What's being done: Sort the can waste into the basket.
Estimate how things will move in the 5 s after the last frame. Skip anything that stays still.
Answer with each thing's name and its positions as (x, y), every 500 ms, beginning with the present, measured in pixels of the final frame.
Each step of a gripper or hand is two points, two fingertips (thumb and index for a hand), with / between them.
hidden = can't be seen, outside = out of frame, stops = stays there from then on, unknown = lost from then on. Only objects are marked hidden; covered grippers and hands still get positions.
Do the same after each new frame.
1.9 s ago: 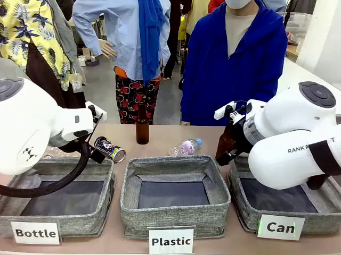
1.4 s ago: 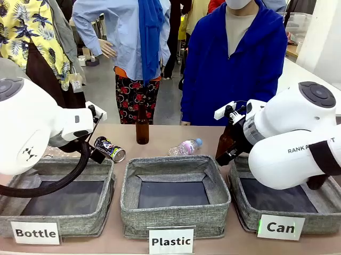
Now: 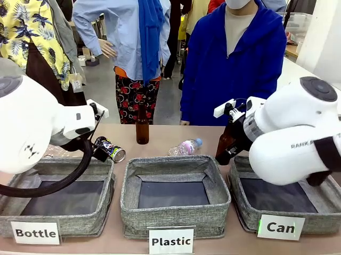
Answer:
small water bottle with blue cap: (184, 148) (184, 148) (184, 148) (184, 148) (184, 148) (184, 148) (184, 148) (175, 140) (164, 159) (155, 178) (165, 192)
hand on the left: (188, 125)/(184, 129) (188, 125)/(184, 129) (188, 125)/(184, 129) (185, 124)/(182, 129) (178, 123)/(175, 128) (179, 123)/(176, 128) (180, 122)/(177, 127) (181, 122)/(178, 126) (181, 122)/(178, 126) outside (179, 123)/(176, 128)
hand on the right: outside outside outside outside outside (197, 106)/(194, 112) (193, 130)/(192, 135) (181, 128)/(179, 135) (171, 141)/(172, 155) (172, 126)/(172, 135) outside
robot's left gripper: (107, 160)/(88, 149) (108, 151)/(96, 152) outside outside outside outside (15, 99)/(4, 115) (78, 120)/(60, 117) (99, 149)/(82, 141) (98, 141)/(80, 132) (84, 152)/(87, 134)
robot's right gripper: (234, 148)/(216, 160) (235, 131)/(222, 121) (324, 127)/(329, 99) outside outside stops

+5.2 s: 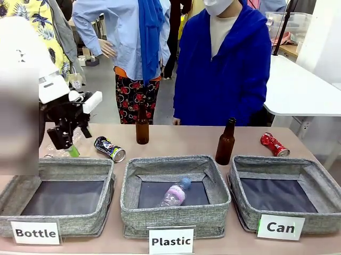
black Pepsi can: (110, 149) (110, 149) (110, 149) (110, 149) (110, 149) (109, 149) (107, 145) (104, 141) (58, 115) (38, 137) (60, 122)
brown glass bottle: (226, 143) (226, 143) (226, 143) (226, 143) (226, 143) (225, 141) (221, 132) (217, 122) (186, 101) (152, 81) (100, 126)
hand on the left: (179, 123)/(176, 128) (180, 125)/(177, 129) (181, 127)/(178, 131) (180, 127)/(177, 131) (174, 125)/(170, 129) (170, 125)/(166, 129) (171, 124)/(167, 127) (172, 124)/(168, 125) (183, 97)/(182, 112) (157, 75)/(160, 89) (110, 112)/(98, 117)
hand on the right: outside outside outside outside outside (215, 110)/(212, 114) (212, 113)/(212, 122) (209, 116)/(213, 129) (185, 95)/(183, 109) (182, 95)/(175, 104) (182, 100)/(175, 110)
robot's left gripper: (78, 155)/(91, 138) (88, 154)/(111, 140) (91, 148)/(111, 133) (100, 151)/(114, 135) (104, 158)/(117, 144) (106, 158)/(115, 148) (107, 157)/(114, 151) (105, 151)/(111, 144) (62, 125)/(70, 116) (35, 149)/(49, 139) (60, 133)/(68, 124)

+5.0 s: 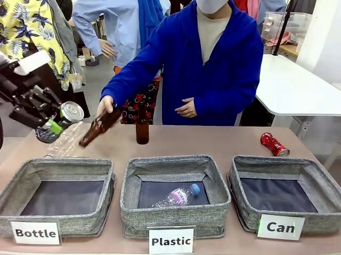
black Pepsi can: (60, 122) hidden hidden hidden hidden (199, 127) (272, 151) (282, 160) (273, 191) (272, 197) (272, 197)
brown glass bottle: (100, 126) (90, 170) (88, 188) (86, 191) (85, 191) (85, 191) (85, 191) (84, 191) (82, 191) (78, 192) (72, 192)
hand on the left: (110, 112)/(98, 117) (99, 149)/(83, 153) (101, 134)/(89, 138) (113, 96)/(107, 100) outside outside outside outside outside (87, 116)/(69, 115) (89, 129)/(70, 125)
hand on the right: (182, 100)/(175, 110) (186, 105)/(180, 116) (186, 106)/(180, 117) (184, 105)/(179, 115) outside outside outside outside outside (181, 104)/(179, 111) (180, 99)/(177, 107)
robot's left gripper: (60, 133)/(68, 124) outside outside outside (47, 113)/(65, 103) (214, 136)/(219, 127) (282, 165)/(284, 156) (285, 170)/(288, 158) (283, 171)/(288, 155) (282, 161)/(288, 144) (238, 144)/(246, 131)

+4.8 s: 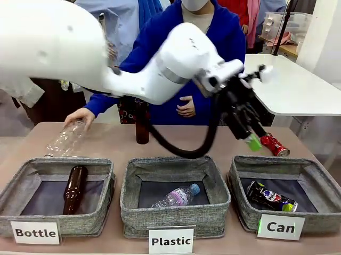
small water bottle with blue cap: (176, 198) (176, 198) (176, 198) (176, 198) (193, 194) stops
large clear plastic bottle: (66, 140) (72, 133) (112, 86) (142, 136) (169, 171) (176, 177) (166, 177) (154, 178) (147, 178) stops
hand on the left: (86, 131)/(64, 126) (93, 126)/(77, 124) (120, 72)/(100, 81) (157, 112)/(133, 115) (188, 141)/(165, 143) (194, 118)/(188, 122) (185, 111)/(183, 117) (175, 110)/(171, 117) (167, 112)/(163, 119) (163, 116)/(159, 122) (158, 121)/(155, 124)
hand on the right: (180, 99)/(177, 107) (179, 99)/(176, 108) (185, 100)/(182, 109) (196, 102)/(191, 111) (202, 102)/(197, 111) (201, 103)/(196, 112) (190, 105)/(185, 113) (177, 109)/(172, 114) (169, 107)/(166, 112) (172, 99)/(169, 104) (174, 91)/(172, 96)
robot's left gripper: (263, 150)/(270, 136) (193, 137)/(203, 126) (62, 91)/(86, 95) (1, 103)/(23, 118) outside/(21, 114) outside/(22, 116) stops
robot's right gripper: outside outside (315, 152)/(315, 117) (295, 131)/(305, 95) (294, 131)/(304, 95) (294, 131)/(304, 96) (293, 133)/(302, 97) (269, 130)/(255, 106) (307, 141)/(280, 126) (312, 143)/(284, 129) (306, 141)/(278, 136)

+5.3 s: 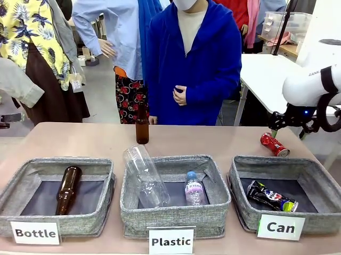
crushed red can: (274, 145) (274, 145) (274, 145) (274, 145) (274, 145) (275, 145) (276, 145) (277, 145) (285, 128) (290, 133) (296, 150)
brown glass bottle: (142, 124) (142, 124) (142, 124) (132, 120) (122, 116) (108, 147) (92, 187) (87, 191) stops
hand on the left: (156, 123)/(152, 126) (152, 116)/(146, 116) (148, 108)/(139, 106) (141, 114)/(129, 116) (134, 120)/(119, 126) (121, 145)/(102, 149) (106, 174)/(84, 177) (129, 120)/(124, 122) (150, 122)/(146, 126) (157, 123)/(154, 127) (157, 123)/(153, 128)
hand on the right: (176, 87)/(174, 91) (181, 90)/(178, 94) (186, 93)/(183, 96) (186, 95)/(182, 99) (185, 98)/(181, 101) (188, 100)/(184, 104) (192, 103)/(188, 107) (187, 101)/(183, 105) (179, 94)/(176, 98) (175, 90)/(172, 94) (173, 89)/(171, 93)
robot's left gripper: outside/(22, 117) outside/(22, 117) outside/(22, 117) outside/(22, 117) outside/(22, 117) outside/(22, 117) outside/(1, 110) outside outside/(7, 121) (15, 140)/(32, 154) (10, 138)/(30, 154)
robot's right gripper: (300, 140)/(274, 136) (292, 141)/(269, 142) (286, 146)/(266, 149) (286, 149)/(266, 151) (280, 155)/(267, 156) (278, 157)/(270, 157) (274, 157)/(273, 157) (274, 157)/(274, 157) (278, 145)/(278, 145) (285, 134)/(285, 134) (292, 169)/(292, 169)

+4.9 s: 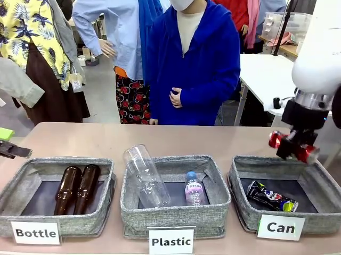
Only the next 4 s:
crushed red can: (294, 147) (304, 161) (301, 176) (295, 193) stops
hand on the left: (157, 123)/(153, 127) (159, 124)/(156, 129) (165, 124)/(161, 129) outside outside (188, 124)/(184, 129) stops
hand on the right: (172, 89)/(170, 92) (177, 90)/(175, 94) (192, 94)/(190, 98) (211, 100)/(208, 104) (218, 100)/(215, 104) outside outside outside outside
robot's right gripper: (288, 162)/(288, 162) (300, 179)/(300, 179) (302, 178)/(300, 182) (303, 173)/(300, 182) (299, 164)/(289, 172) (282, 144)/(269, 129) (266, 124)/(267, 97) (269, 129)/(266, 103) (269, 129)/(266, 103)

